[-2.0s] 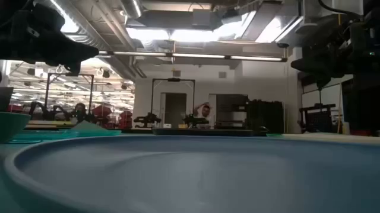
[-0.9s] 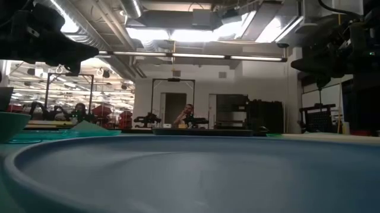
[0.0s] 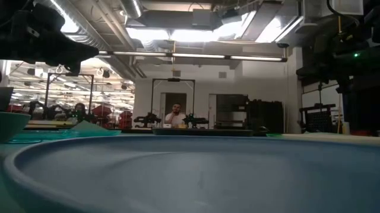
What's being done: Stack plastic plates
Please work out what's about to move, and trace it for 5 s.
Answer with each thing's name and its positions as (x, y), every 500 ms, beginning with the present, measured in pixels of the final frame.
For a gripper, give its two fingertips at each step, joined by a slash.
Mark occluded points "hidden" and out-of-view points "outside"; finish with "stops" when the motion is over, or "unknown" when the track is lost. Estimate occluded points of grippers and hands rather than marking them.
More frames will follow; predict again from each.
left gripper: (98, 50)/(98, 53) (98, 50)/(98, 53) (98, 36)/(98, 41) (100, 19)/(101, 24) (105, 13)/(106, 18) (106, 12)/(107, 17) (105, 13)/(106, 18) (104, 11)/(105, 16) (103, 10)/(104, 15) (94, 3)/(96, 8) (91, 1)/(93, 6)
right gripper: (296, 70)/(296, 73) (296, 70)/(296, 73) (296, 70)/(296, 73) (285, 57)/(285, 60) (268, 55)/(268, 58) (245, 49)/(245, 54) (225, 46)/(225, 53) (181, 53)/(186, 68) (118, 55)/(131, 74) (85, 68)/(105, 86) (53, 82)/(78, 104)

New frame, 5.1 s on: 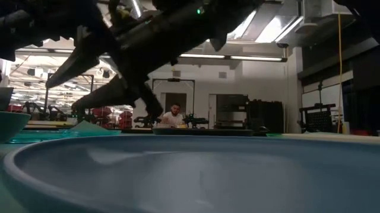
green plastic plate: (9, 127) (8, 127) (6, 130) (11, 132) (17, 131) (21, 96) (40, 70) (62, 47) (105, 55) (175, 69) (237, 89)
right gripper: (47, 85)/(72, 107) (16, 102)/(40, 127) (7, 120)/(24, 143) (16, 122)/(24, 138) (18, 118)/(28, 132) (24, 81)/(32, 98) (49, 55)/(57, 72) (80, 34)/(86, 49) (137, 20)/(143, 36) (199, 20)/(205, 35) (252, 35)/(258, 50)

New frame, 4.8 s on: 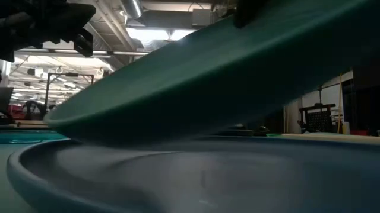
green plastic plate: (229, 80) (249, 104) (229, 125) (227, 131) (226, 134) (226, 134) (226, 134) (226, 134) (226, 134) (220, 127) (211, 116)
left gripper: (93, 6)/(96, 11) (94, 6)/(96, 11) (97, 9)/(99, 14) (97, 9)/(99, 14) (99, 11)/(100, 15) (102, 13)/(103, 18) (105, 16)/(106, 21) (105, 18)/(107, 23) (106, 19)/(107, 24) stops
right gripper: (238, 25)/(245, 40) (273, 50)/(279, 64) (288, 98)/(297, 111) (286, 100)/(304, 118) (280, 104)/(304, 121) (267, 109)/(293, 120) (255, 115)/(281, 119) (244, 118)/(269, 122) (233, 120)/(257, 126) outside outside

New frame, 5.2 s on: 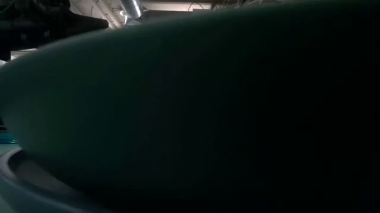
dark brown plastic plate: hidden hidden hidden hidden hidden hidden hidden (187, 11) (178, 13) hidden hidden

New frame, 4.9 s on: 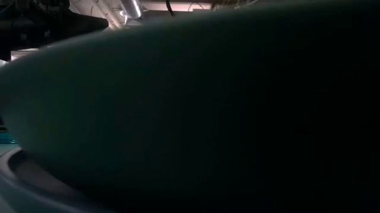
left gripper: (107, 20)/(108, 25) (107, 21)/(108, 26) (107, 21)/(108, 26) (107, 22)/(108, 27) (106, 22)/(107, 28) (105, 23)/(107, 28) (105, 23)/(107, 28) (106, 24)/(107, 29) (107, 27)/(109, 32) stops

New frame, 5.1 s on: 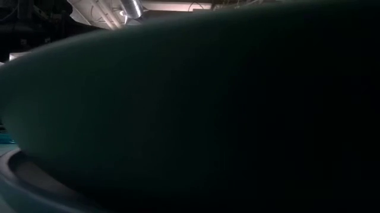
clear plastic plate: hidden hidden hidden (208, 8) (195, 9) (181, 12) hidden hidden hidden hidden hidden

